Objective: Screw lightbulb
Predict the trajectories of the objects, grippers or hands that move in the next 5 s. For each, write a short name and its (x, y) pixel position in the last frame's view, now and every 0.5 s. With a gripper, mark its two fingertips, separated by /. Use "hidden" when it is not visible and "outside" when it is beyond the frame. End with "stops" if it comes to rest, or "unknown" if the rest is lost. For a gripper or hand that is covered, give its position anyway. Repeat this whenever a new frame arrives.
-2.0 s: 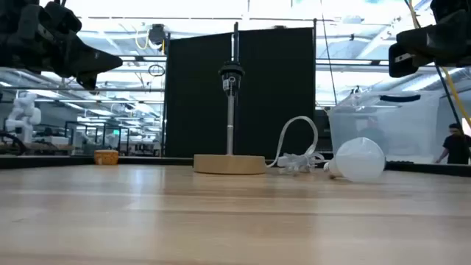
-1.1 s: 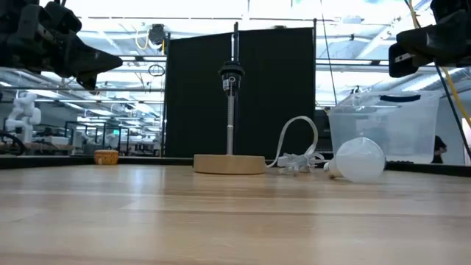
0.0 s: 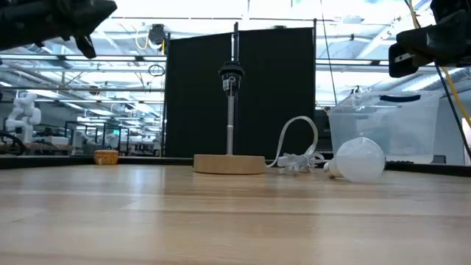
robot's left gripper: outside outside (176, 48)/(176, 48) (189, 79)/(189, 79) (198, 103)/(198, 103) (205, 121)/(205, 121) (220, 126)/(220, 126) (217, 129)/(218, 129) (225, 133)/(227, 131) (232, 147)/(237, 145) (242, 145)/(248, 143)
robot's right gripper: (398, 38)/(398, 38) (397, 38)/(397, 38) outside (359, 15)/(359, 15) outside outside (320, 15)/(320, 15) (311, 10)/(311, 10) outside/(304, 8) (313, 18)/(308, 32) (352, 87)/(345, 96)

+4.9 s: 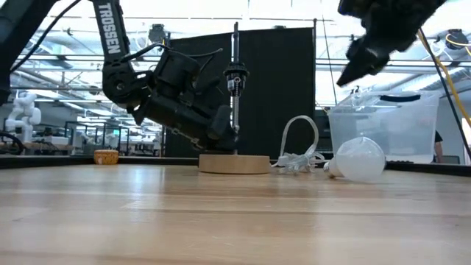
white lightbulb: (358, 160) (358, 160) (356, 160) (354, 160) (351, 160) (339, 127) (322, 71) (305, 15) (283, 5) (271, 3) (271, 5)
robot's right gripper: (347, 77)/(340, 87) (361, 124)/(355, 125) (354, 128)/(351, 133) (354, 172)/(353, 164) (341, 176)/(343, 168) (342, 162)/(342, 158) (322, 86)/(322, 91) (300, 16)/(300, 29) (278, 4)/(279, 18) outside/(272, 12) (272, 3)/(272, 20)

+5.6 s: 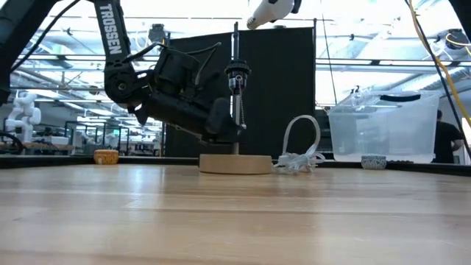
white lightbulb: (271, 8) (273, 5) (263, 2) (259, 1) (259, 1) (266, 4) (269, 7) (270, 9) stops
lamp with wooden base: (236, 126) (244, 123) (251, 121) stops
bundled white power cord: (300, 151) (313, 151) (323, 151) stops
robot's left gripper: (250, 137)/(253, 136) (260, 133)/(262, 132) (272, 129)/(273, 127) (266, 122)/(268, 119) (239, 109)/(241, 108) (216, 64)/(216, 62) (224, 20)/(223, 17) (232, 8)/(232, 4) (254, 22)/(255, 19) (264, 25)/(265, 24) (264, 25)/(265, 25)
robot's right gripper: (272, 4)/(272, 20) outside/(277, 16) outside/(280, 1) outside outside outside/(275, 11) outside/(273, 23) stops

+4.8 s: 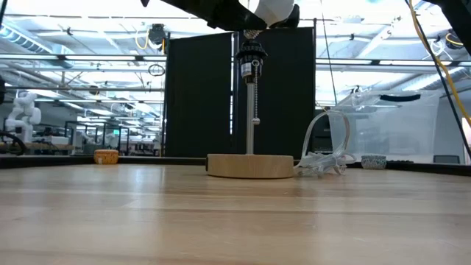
white lightbulb: (272, 11) (272, 11) (270, 13) (271, 7) (267, 6) (261, 7) (255, 7) (247, 7) (248, 7) (250, 7) (251, 10)
robot's left gripper: (264, 25)/(265, 24) (263, 26)/(265, 25) (262, 28)/(264, 26) (267, 21)/(268, 16) (269, 14)/(271, 7) outside (260, 8)/outside (255, 5)/outside (255, 6)/outside (260, 15)/(261, 6) (264, 23)/(266, 14)
robot's right gripper: (270, 0)/(272, 26) outside/(270, 28) (268, 1)/(266, 29) outside/(257, 5) outside outside outside outside outside stops

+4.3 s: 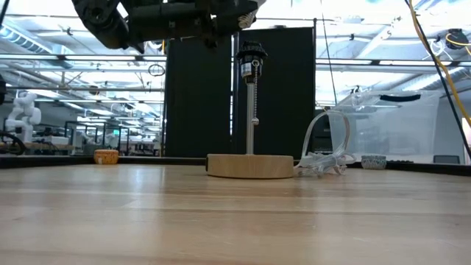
white lightbulb: (249, 7) (250, 9) (251, 11) (252, 13) (252, 13) (255, 15) (257, 17) stops
robot's left gripper: (257, 13)/(259, 4) (264, 22)/(266, 13) (259, 31)/(261, 23) (258, 27)/(260, 18) (258, 27)/(260, 18) (262, 26)/(264, 18) (263, 33)/(265, 24) (263, 33)/(265, 24) (263, 36)/(266, 28) (263, 39)/(265, 31) (263, 40)/(265, 32)
robot's right gripper: outside outside outside outside outside outside outside outside outside outside/(271, 3) (268, 4)/(262, 19)

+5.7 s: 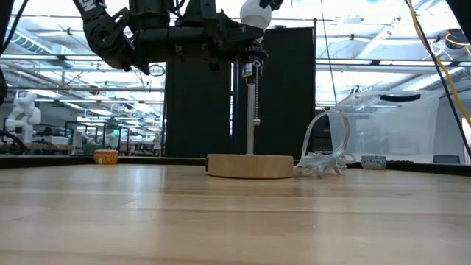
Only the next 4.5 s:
robot's left gripper: (263, 42)/(265, 34) (263, 44)/(266, 33) (263, 44)/(266, 33) (262, 45)/(265, 34) (262, 44)/(264, 35) (263, 49)/(265, 34) (260, 48)/(263, 30) (247, 43)/(248, 27) (218, 25)/(218, 9) (220, 10)/outside
robot's right gripper: (259, 10)/(254, 23) (254, 11)/(250, 26) (265, 15)/(261, 30) (265, 13)/(261, 28) (263, 11)/(259, 27) stops

